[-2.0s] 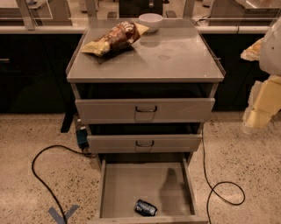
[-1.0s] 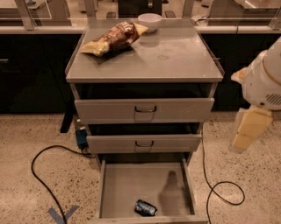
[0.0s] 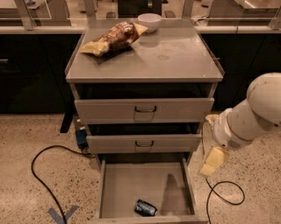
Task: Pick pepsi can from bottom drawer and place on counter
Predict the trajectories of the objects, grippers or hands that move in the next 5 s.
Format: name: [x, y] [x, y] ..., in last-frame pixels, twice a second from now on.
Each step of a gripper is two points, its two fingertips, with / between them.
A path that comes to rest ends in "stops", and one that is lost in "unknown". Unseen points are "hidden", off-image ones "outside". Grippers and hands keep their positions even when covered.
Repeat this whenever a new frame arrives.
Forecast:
robot gripper with yellow fingers: [202, 175]/[207, 117] [197, 181]/[202, 126] [187, 188]/[193, 135] [174, 195]/[184, 144] [163, 189]/[174, 144] [158, 192]/[170, 149] [145, 201]/[159, 161] [136, 209]/[153, 171] [133, 212]/[151, 175] [132, 212]/[150, 177] [131, 211]/[150, 178]

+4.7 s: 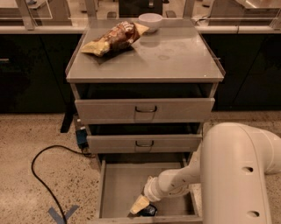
robot gripper with yellow fingers: [132, 213]/[150, 177] [130, 210]/[150, 178] [129, 210]/[149, 179] [127, 212]/[148, 183] [125, 211]/[147, 185] [124, 210]/[148, 185] [125, 211]/[148, 185] [126, 213]/[150, 186] [128, 215]/[152, 190] [129, 217]/[154, 193] [129, 217]/[155, 195]

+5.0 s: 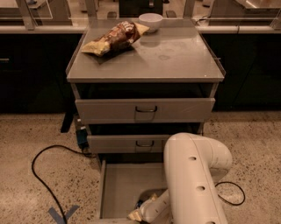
robot gripper with yellow fingers: [129, 217]/[155, 195] [131, 214]/[157, 193] [132, 212]/[158, 191] [132, 212]/[159, 190] [130, 213]/[156, 193] [129, 215]/[155, 194] [130, 215]/[155, 195] [130, 214]/[154, 197] [130, 214]/[153, 199] [134, 211]/[151, 201] [139, 206]/[150, 197]

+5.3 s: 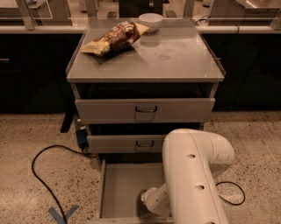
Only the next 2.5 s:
blue pepsi can: [147, 200] [147, 197] [145, 188] [142, 180] [137, 192] [131, 208]
robot gripper with yellow fingers: [143, 202]/[149, 193] [143, 198]/[149, 190] [142, 187]/[148, 179] [139, 175]/[144, 168] [136, 162]/[139, 157] [133, 152]/[136, 149]

